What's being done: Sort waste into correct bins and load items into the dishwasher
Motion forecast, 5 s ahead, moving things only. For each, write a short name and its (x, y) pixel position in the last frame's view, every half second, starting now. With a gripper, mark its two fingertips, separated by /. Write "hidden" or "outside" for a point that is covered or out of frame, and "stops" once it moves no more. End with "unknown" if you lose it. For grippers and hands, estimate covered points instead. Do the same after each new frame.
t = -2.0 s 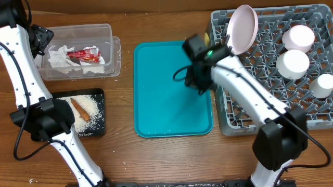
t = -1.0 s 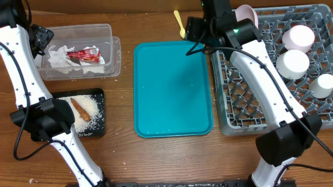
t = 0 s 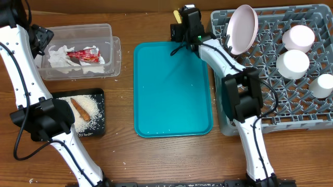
robot's right gripper: (173, 28)/(190, 27) (171, 21)/(190, 19) (173, 5)/(192, 4) (166, 25)/(184, 22) (172, 25)/(190, 21) (172, 26)/(190, 22) (174, 28)/(189, 25) (177, 28)/(187, 26) (178, 29)/(188, 27) (175, 30)/(182, 27) (177, 29)/(182, 28)

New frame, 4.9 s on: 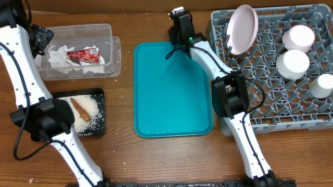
yellow plastic spoon: hidden hidden (178, 24) (178, 24) hidden (179, 25) (179, 22) (184, 24) (188, 26) stops
robot's right gripper: (176, 30)/(182, 28) (179, 28)/(182, 28) (177, 26)/(184, 25) (175, 24)/(184, 23) (175, 29)/(184, 27) (178, 28)/(181, 27) (179, 24)/(181, 24) (180, 17)/(184, 17) (187, 15)/(195, 15) (181, 28)/(190, 27) (185, 29)/(189, 29)

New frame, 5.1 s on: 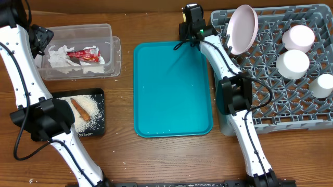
robot's right gripper: (186, 29)/(189, 29) (187, 29)/(188, 29) (187, 30)/(189, 30) (184, 32)/(193, 31) (187, 33)/(191, 33) (188, 32)/(188, 32) (182, 31)/(192, 30) (182, 32)/(192, 31) (187, 32)/(189, 32) (185, 34)/(191, 33) (184, 39)/(193, 39)

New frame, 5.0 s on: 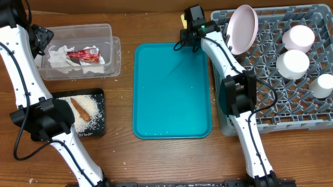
yellow plastic spoon: (187, 29) hidden hidden (186, 31) (186, 31) hidden hidden hidden (194, 20) (224, 18) (223, 43)
teal tray: (172, 91) (169, 98) (166, 103) stops
robot's right gripper: (184, 39)/(193, 39) (178, 51)/(187, 50) (177, 36)/(192, 34) (187, 31)/(201, 30) (178, 33)/(193, 30) (180, 40)/(195, 38) (184, 41)/(192, 39) (185, 41)/(192, 40) (193, 27)/(200, 26) (223, 28)/(231, 28) (214, 39)/(241, 40)

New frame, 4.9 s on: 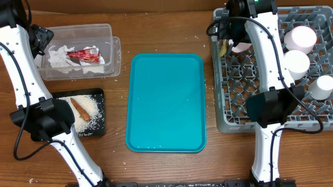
robot's right gripper: (215, 39)/(240, 40) (215, 41)/(241, 42) (203, 40)/(234, 39) (207, 81)/(237, 79) (204, 84)/(234, 82) (195, 66)/(224, 60) (206, 79)/(231, 71) (218, 103)/(242, 92) (224, 108)/(249, 98) (234, 108)/(260, 103) (237, 106)/(264, 102)

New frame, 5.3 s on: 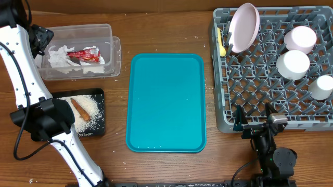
robot's left gripper: (32, 69)/(46, 45) (32, 69)/(46, 45) (32, 69)/(46, 45) (36, 70)/(54, 49) (47, 90)/(73, 74) (83, 95)/(110, 89) (88, 113)/(115, 109) (97, 111)/(124, 112) (94, 109)/(122, 111) stops

